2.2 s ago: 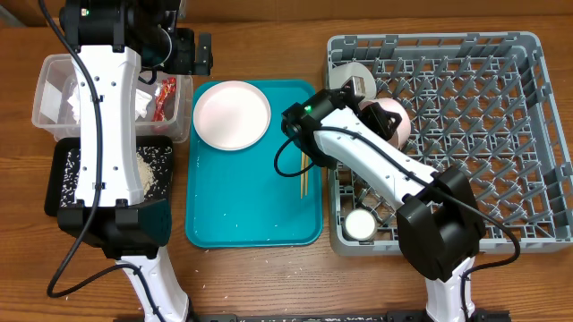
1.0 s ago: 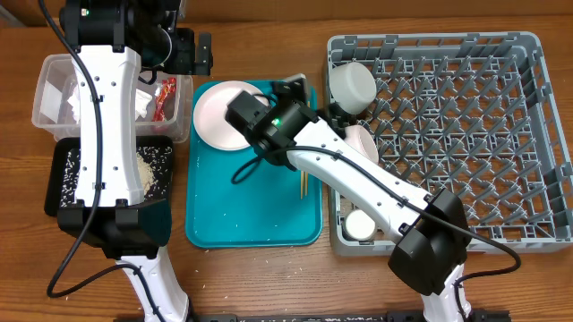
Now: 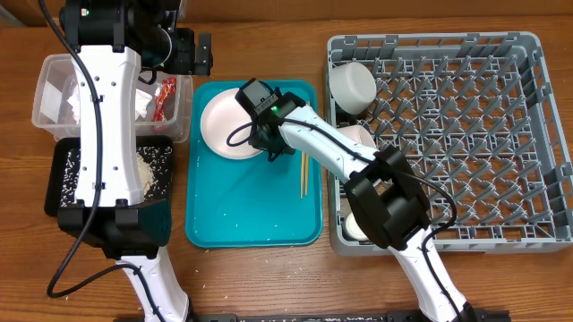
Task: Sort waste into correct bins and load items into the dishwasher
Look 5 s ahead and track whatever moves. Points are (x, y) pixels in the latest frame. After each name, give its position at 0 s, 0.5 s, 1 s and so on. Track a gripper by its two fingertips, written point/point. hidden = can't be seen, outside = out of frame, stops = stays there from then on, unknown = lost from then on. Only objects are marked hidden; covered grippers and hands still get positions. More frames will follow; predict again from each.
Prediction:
pink plate: (236, 123) (265, 117) (342, 55) (414, 56) (409, 76) (405, 92) stops
wooden chopstick: (303, 151) (303, 151) (303, 151) (303, 151) (303, 151) (303, 151) (303, 151) (303, 151) (301, 151) (293, 147) (283, 133)
robot's right gripper: (270, 143)/(274, 144) (299, 126)/(299, 126) (375, 53)/(376, 53) (455, 54)/(456, 54) (440, 85)/(448, 84) (406, 88)/(454, 85) (318, 55)/(363, 61) (268, 128)/(302, 129) (276, 143)/(308, 145) (282, 149)/(284, 149) (279, 131)/(279, 131)

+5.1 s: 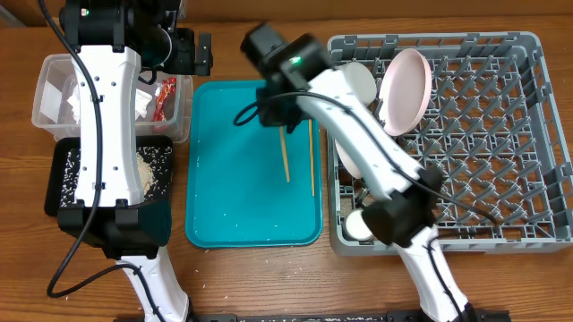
wooden chopstick: (282, 131) (336, 113) (413, 158) (415, 170) (413, 177) stops
wooden chopstick: (311, 148) (311, 148) (311, 148) (311, 148) (311, 148) (311, 148) (314, 148) (314, 148) (314, 148) (304, 149) (281, 145)
robot's right gripper: (283, 118)/(284, 118) (364, 93)/(364, 93) (431, 151)/(431, 151) (420, 141)/(444, 168) (291, 101)/(331, 104) (277, 161)/(306, 154) (291, 154)/(317, 152) (282, 159)/(304, 156) (294, 141)/(318, 136) (288, 151)/(311, 147) (284, 158)/(284, 158)

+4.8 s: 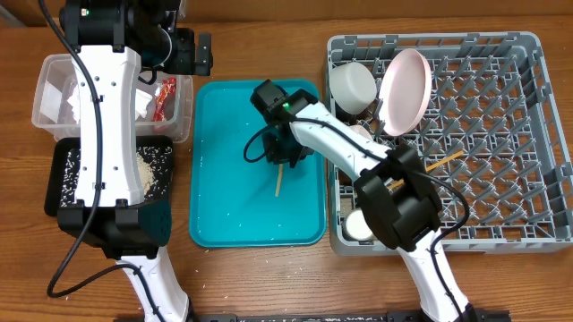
wooden chopstick: (283, 149) (277, 136) (286, 67) (379, 111) (450, 150) (433, 168) (417, 186) stops
robot's right gripper: (282, 158)/(288, 157) (279, 143)/(279, 143) (289, 94)/(289, 94) (458, 119)/(459, 119) (425, 167)/(425, 167) (421, 173)/(421, 173) (414, 169)/(426, 187) (381, 120)/(428, 140) (380, 104)/(431, 120) (448, 110)/(495, 125) (432, 167)/(477, 171)

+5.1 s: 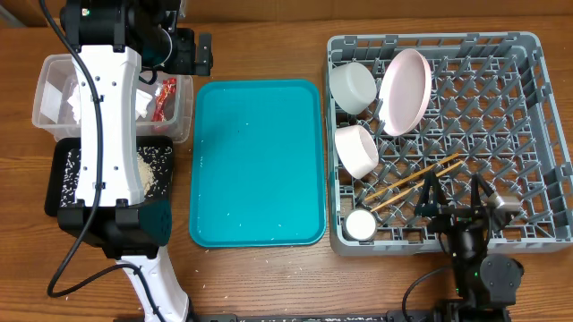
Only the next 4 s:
robot's left gripper: (164, 63)/(212, 62) (163, 63)/(212, 62) (164, 63)/(212, 62) (163, 11)/(214, 18) (171, 104)/(220, 117) (164, 166)/(214, 175) (165, 186)/(214, 193) stops

